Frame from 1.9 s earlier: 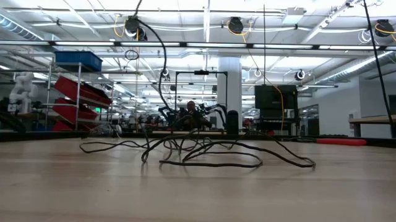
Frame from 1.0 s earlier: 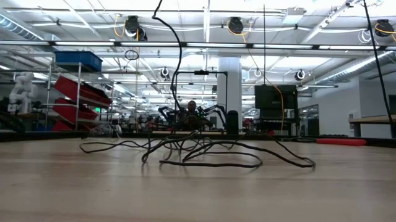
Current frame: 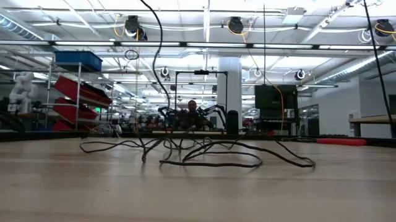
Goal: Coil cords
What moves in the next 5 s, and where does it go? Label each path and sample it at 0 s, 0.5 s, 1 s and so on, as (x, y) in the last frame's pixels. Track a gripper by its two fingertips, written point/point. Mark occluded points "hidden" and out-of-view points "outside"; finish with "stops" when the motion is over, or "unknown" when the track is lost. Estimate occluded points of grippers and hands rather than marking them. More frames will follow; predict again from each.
black cord: (186, 137) (179, 137) (175, 137) (175, 136) (180, 134) (185, 132) stops

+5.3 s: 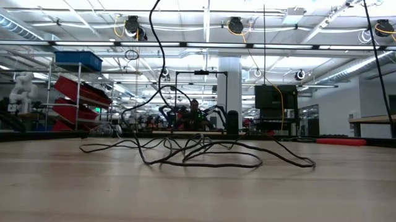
black cord: (184, 131) (187, 137) (188, 137) (189, 138) (187, 137) (184, 134) (178, 133) (174, 132) (178, 136) stops
robot's left gripper: outside outside outside (174, 6)/(175, 6) outside outside outside outside outside outside outside

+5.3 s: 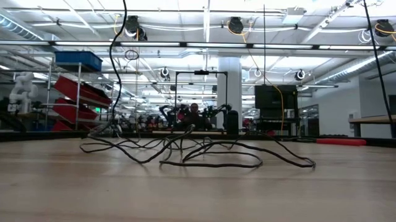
black cord: (176, 137) (176, 137) (176, 136) (176, 136) (171, 137) (166, 138) (166, 138) stops

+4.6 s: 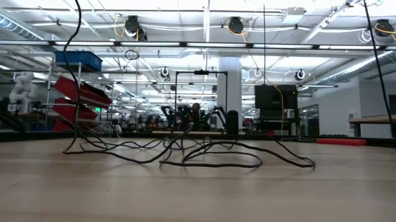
black cord: (167, 138) (169, 136) (186, 128) (184, 129) (183, 129) (184, 129) stops

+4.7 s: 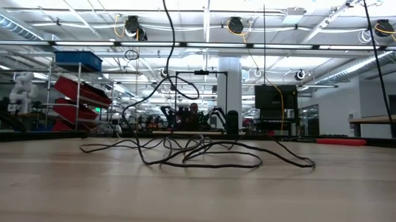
black cord: (186, 129) (186, 129) (185, 131) (187, 136) (188, 138) (189, 139) (190, 140) stops
black round spool: hidden hidden hidden hidden hidden hidden (192, 6) (188, 6) (186, 14) (185, 25) (184, 34)
robot's left gripper: outside outside outside outside (180, 35)/(180, 35) (180, 45)/(181, 44) (177, 62)/(178, 62) (182, 57)/(182, 57) (191, 61)/(192, 60) (198, 46)/(198, 46) (202, 27)/(202, 26)
robot's right gripper: outside outside outside outside outside outside outside (199, 5)/(199, 5) (199, 14)/(199, 14) (197, 30)/(197, 30) (193, 29)/(193, 29)

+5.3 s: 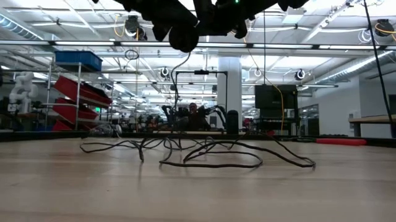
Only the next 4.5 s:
black cord: (191, 142) (189, 139) (190, 139) (190, 139) (191, 139) (190, 140) (187, 140) (183, 139) stops
black round spool: (184, 37) (179, 42) (177, 42) (174, 43) (174, 43) (174, 44) (175, 42) (173, 23) (178, 7) (185, 1)
robot's left gripper: (195, 23)/(195, 22) (184, 2)/(184, 1) (179, 4)/(179, 4) outside (195, 5)/(195, 4) (193, 4)/(193, 4) (169, 15)/(169, 15) (153, 22)/(153, 21) (149, 13)/(148, 12) (146, 8)/(146, 7)
robot's right gripper: (194, 35)/(194, 35) (189, 40)/(189, 40) (186, 40)/(186, 40) (183, 40)/(183, 40) (183, 40)/(183, 40) (181, 38)/(181, 38) (183, 41)/(183, 41) (181, 20)/(181, 20) (187, 4)/(187, 4) outside

